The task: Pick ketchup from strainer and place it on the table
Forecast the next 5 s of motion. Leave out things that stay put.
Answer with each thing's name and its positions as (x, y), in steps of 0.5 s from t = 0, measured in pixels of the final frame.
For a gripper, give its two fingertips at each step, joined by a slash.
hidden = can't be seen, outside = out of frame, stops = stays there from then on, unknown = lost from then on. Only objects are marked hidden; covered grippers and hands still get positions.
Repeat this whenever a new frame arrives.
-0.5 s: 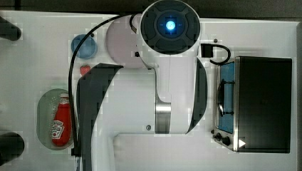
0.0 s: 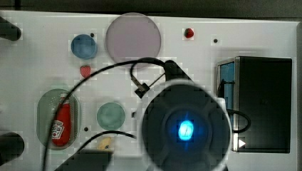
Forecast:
red ketchup bottle: (62, 121) (62, 121) (62, 121) (62, 121) (62, 121) (64, 121) (64, 120) hidden hidden (41, 112) (83, 105)
robot gripper: (175, 137)/(172, 154) (123, 129)/(121, 140) (71, 120)/(70, 126) (54, 117)/(53, 121) (64, 117)/(51, 119) (71, 117)/(55, 119) (68, 117)/(55, 119) (61, 118)/(48, 120) (56, 111)/(42, 113) (52, 103)/(37, 106) (92, 98)/(78, 97)

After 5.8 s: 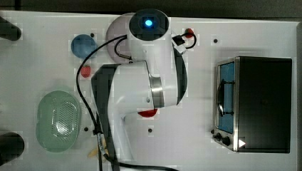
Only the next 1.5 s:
red ketchup bottle: (156, 92) (160, 92) (165, 92) (168, 92)
robot gripper: (164, 90)/(151, 83) (167, 93)/(158, 84) (170, 96)/(165, 84) (173, 98)/(171, 85)

